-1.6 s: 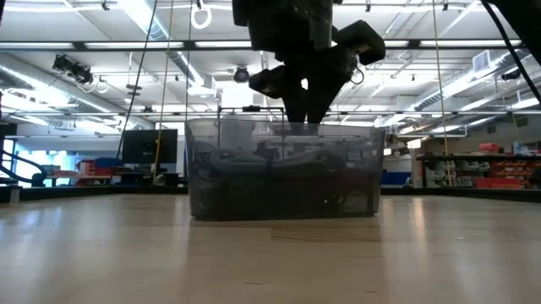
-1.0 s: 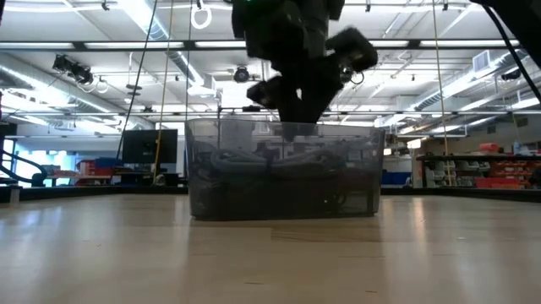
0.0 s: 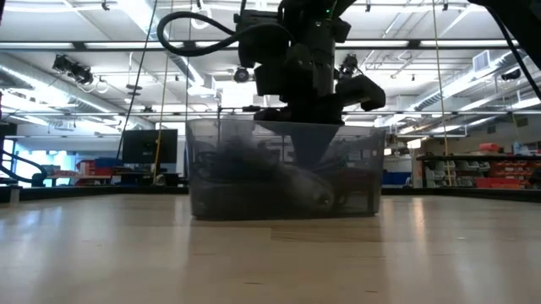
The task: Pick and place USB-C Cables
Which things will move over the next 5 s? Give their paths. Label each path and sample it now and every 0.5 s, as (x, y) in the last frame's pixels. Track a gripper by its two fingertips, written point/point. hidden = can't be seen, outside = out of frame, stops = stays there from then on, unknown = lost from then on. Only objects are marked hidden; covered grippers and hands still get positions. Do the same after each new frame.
white bundled USB cable: (272, 177) (272, 182) (273, 187) (273, 192) stops
green braided USB cable: (272, 168) (273, 164) (274, 159) (276, 155) (273, 165) stops
robot's left gripper: outside outside outside outside outside outside outside (242, 82)/(243, 81) (260, 103)/(251, 108) (252, 134)/(242, 135) (258, 155)/(248, 156)
robot's right gripper: (307, 175)/(305, 175) (293, 139)/(292, 140) (309, 138)/(309, 139) (323, 151)/(322, 152) (328, 145)/(321, 148) (322, 95)/(318, 95) (345, 45)/(349, 46) outside outside outside outside

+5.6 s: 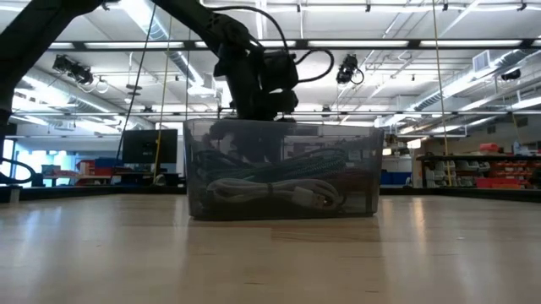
black-and-white braided USB cable: hidden hidden hidden hidden (272, 118) (265, 109) (271, 91) (261, 85) (285, 128) (281, 127) (292, 165)
robot's left gripper: (278, 169)/(266, 172) (283, 181)/(269, 185) (282, 196)/(269, 200) (281, 196)/(280, 197) (305, 135)/(305, 135) (303, 93)/(303, 93) (315, 77)/(315, 76) (327, 64)/(328, 63) (356, 107)/(357, 106) (355, 107)/(356, 106) (352, 108)/(367, 96)

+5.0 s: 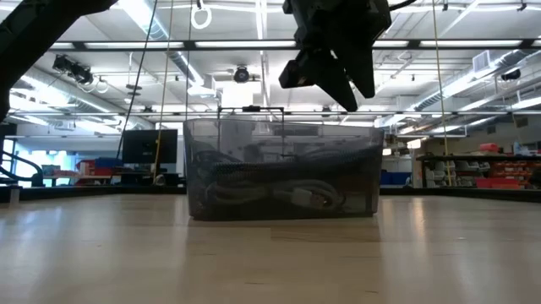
white bundled USB cable: (273, 192) (273, 192) (273, 192) (273, 192) (273, 192) (273, 192) (273, 192) (273, 192) (273, 192) (274, 192) (261, 183)
black-and-white braided USB cable: (292, 165) (292, 165) (292, 165) (292, 165) (292, 165) (292, 165) (292, 165) (292, 165) (292, 165) (293, 165) (277, 162)
robot's left gripper: (352, 108)/(367, 96) (313, 90)/(327, 82) (235, 8)/(246, 3) outside outside stops
robot's right gripper: outside outside outside (284, 2)/(281, 18) (294, 112)/(290, 122) (299, 153)/(294, 159) (292, 142)/(286, 146) (301, 151)/(296, 156) (300, 162)/(294, 167) (306, 179)/(301, 183) (302, 185)/(302, 185)

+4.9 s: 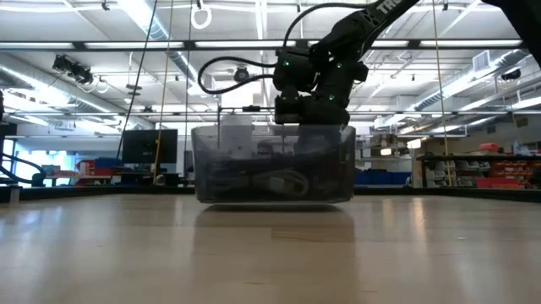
translucent gray plastic bin: (274, 164) (282, 168) (287, 171) (292, 173) (298, 174) (297, 174) (297, 174) (297, 174) (305, 173) stops
white bundled USB cable: (260, 182) (268, 185) (273, 187) (278, 190) (281, 191) (280, 191) (280, 191) (280, 191) (291, 192) stops
green braided USB cable: (264, 163) (272, 166) (277, 169) (282, 171) (287, 171) (286, 171) (286, 171) (286, 171) (293, 170) stops
black-and-white braided USB cable: (276, 161) (284, 166) (289, 169) (295, 171) (300, 172) (298, 171) (298, 171) (298, 171) (309, 171) stops
robot's right gripper: (302, 185)/(302, 185) (312, 186)/(312, 186) (314, 187)/(314, 187) (315, 188)/(315, 188) (322, 192)/(320, 192) (308, 177)/(306, 178) (286, 142)/(286, 142) (287, 161)/(287, 161) (287, 167)/(287, 167) (262, 136)/(262, 136) (313, 144)/(313, 144)

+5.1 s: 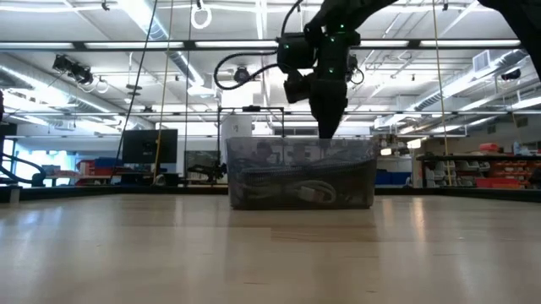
robot's left gripper: outside outside outside outside outside outside outside outside outside outside (141, 27)/(121, 11)
robot's right gripper: (322, 148)/(322, 148) (333, 163)/(333, 163) (337, 164)/(337, 164) (330, 124)/(330, 124) (344, 7)/(344, 7) outside outside outside outside outside outside

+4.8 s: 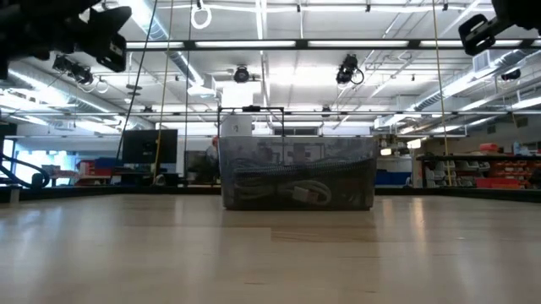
robot's left gripper: (131, 7)/outside (156, 47)/(141, 34) (145, 42)/(126, 30) (164, 80)/(155, 70) (166, 86)/(159, 77) stops
robot's right gripper: outside (471, 5)/(470, 6) (468, 8)/(467, 9) (447, 30)/(447, 30) (430, 67)/(430, 68) (415, 91)/(415, 92) stops

